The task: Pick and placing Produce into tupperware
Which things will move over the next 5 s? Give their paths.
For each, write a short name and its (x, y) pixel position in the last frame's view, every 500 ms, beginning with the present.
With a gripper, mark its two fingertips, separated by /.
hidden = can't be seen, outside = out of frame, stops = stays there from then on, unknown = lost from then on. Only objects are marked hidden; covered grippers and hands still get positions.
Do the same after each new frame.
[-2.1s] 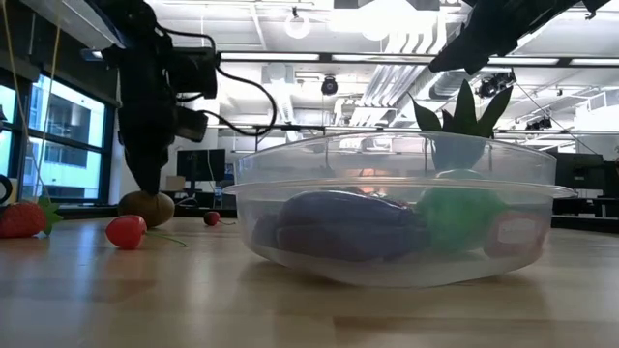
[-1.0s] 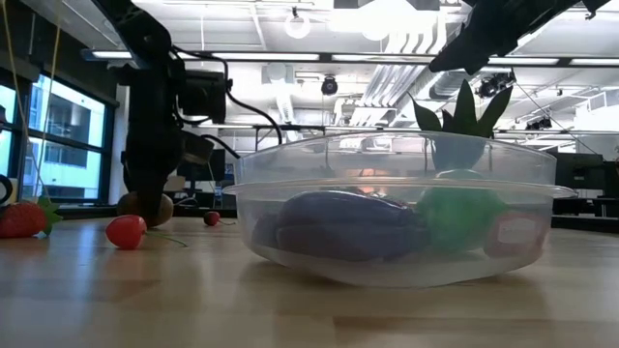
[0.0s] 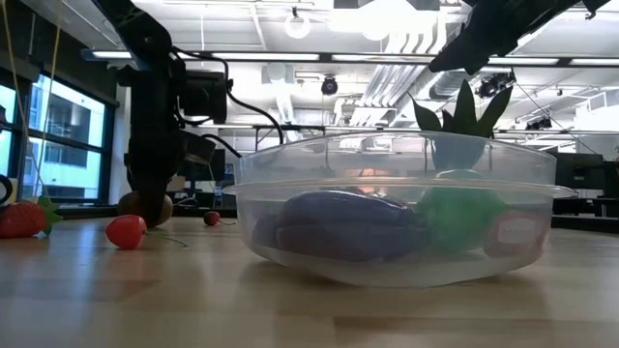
brown kiwi: (145, 209) (146, 209) (210, 119) (246, 48) (270, 103) (294, 157) (302, 180) stops
robot's left gripper: (154, 225)/(156, 224) (155, 224)/(157, 223) (231, 134)/(229, 124) (289, 70)/(275, 52) (354, 110)/(333, 105) (368, 152)/(344, 154) (362, 150)/(332, 159) (252, 102)/(238, 102) (219, 177)/(214, 175) (215, 199)/(212, 199) (212, 219)/(208, 220)

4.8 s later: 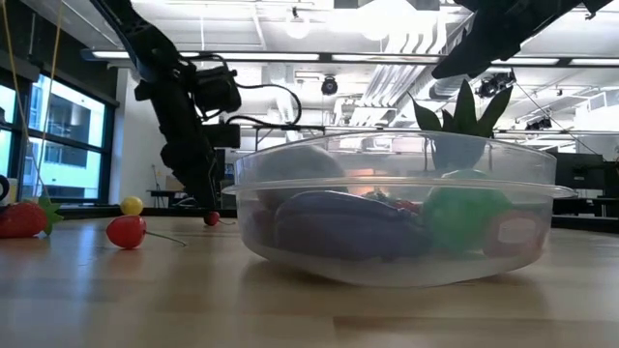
red cherry: (212, 218) (212, 218) (212, 218) (212, 218) (218, 189) (285, 102) (327, 134) hidden hidden hidden hidden
robot's left gripper: (216, 211)/(213, 212) (212, 220)/(207, 223) (214, 220)/(211, 222) (214, 220)/(212, 222) (228, 198)/(227, 199) (291, 107)/(288, 106) (338, 144)/(331, 145) (353, 162)/(346, 163) (346, 153)/(333, 156) (211, 158)/(197, 158) (159, 202)/(142, 201)

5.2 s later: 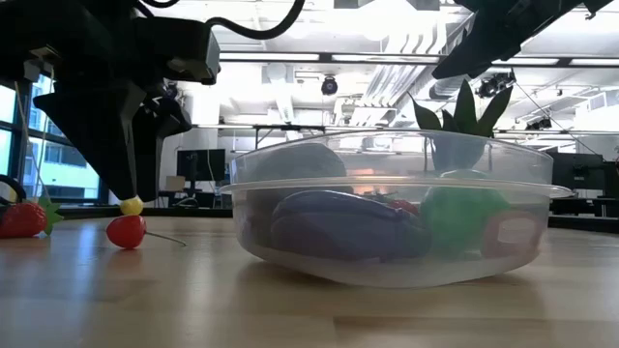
red cherry: (127, 232) (128, 231) (131, 231) (158, 199) (201, 145) (271, 76) (338, 107) (353, 141) hidden hidden hidden
robot's left gripper: (158, 203)/(139, 203) (153, 228)/(133, 229) (157, 238)/(137, 242) (153, 239)/(141, 241) (174, 212)/(164, 214) (285, 74)/(279, 71) (357, 127)/(350, 126) (368, 157)/(360, 156) (358, 158)/(346, 159) (221, 130)/(214, 130) (115, 179)/(108, 178)

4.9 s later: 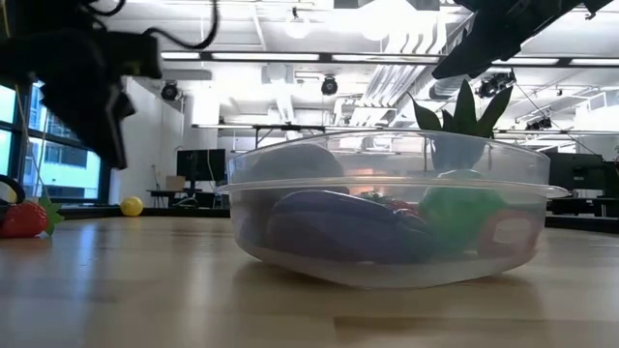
red strawberry: (26, 219) (26, 219) (26, 219) (27, 219) (29, 219) (37, 218) (50, 218) (66, 217) (106, 218) stops
robot's left gripper: (128, 171)/(123, 170) (70, 190)/(48, 192) (48, 203)/(16, 211) (46, 223)/(10, 236) (40, 226)/(17, 235) (45, 224)/(26, 232) (50, 232)/(33, 240) (71, 227)/(58, 234) (93, 220)/(85, 225) (111, 206)/(83, 223) (132, 194)/(93, 212)

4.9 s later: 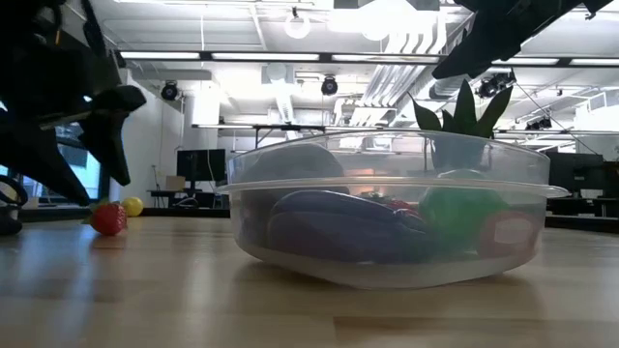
brown kiwi: (293, 182) (293, 182) (293, 182) (293, 182) (293, 182) (293, 182) (293, 182) (293, 182) (281, 182) (274, 182) (274, 182)
red strawberry: (107, 218) (107, 218) (107, 218) (107, 218) (161, 179) (268, 97) (338, 90) (372, 159) (362, 186) (354, 188) (354, 188)
clear plastic container: (390, 207) (390, 207) (390, 207) (390, 207) (390, 207) (390, 207) (390, 207) (390, 207) (372, 207) (361, 207) (361, 207)
robot's left gripper: (131, 188)/(96, 207) (138, 209)/(94, 220) (131, 231)/(83, 239) (132, 228)/(98, 234) (172, 207)/(149, 214) (292, 83)/(277, 88) (381, 93)/(361, 100) (400, 149)/(376, 159) (398, 151)/(363, 168) (306, 97)/(297, 99) (212, 160)/(218, 161)

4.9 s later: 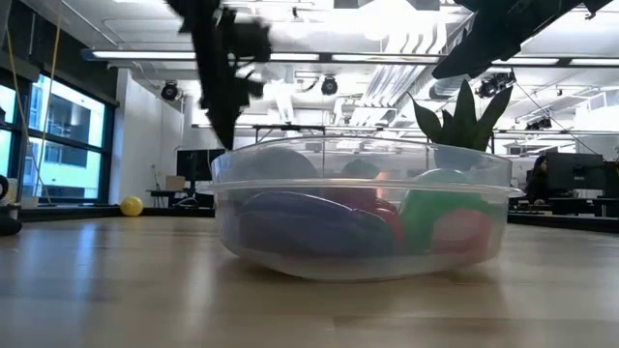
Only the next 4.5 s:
robot's left gripper: (225, 148)/(228, 150) (181, 177)/(194, 174) (173, 177)/(189, 175) (190, 177)/(205, 174) (193, 175)/(206, 175) (175, 174)/(191, 175) (166, 176)/(181, 175) (207, 154)/(217, 154) (210, 154)/(220, 154) (195, 153)/(201, 154)

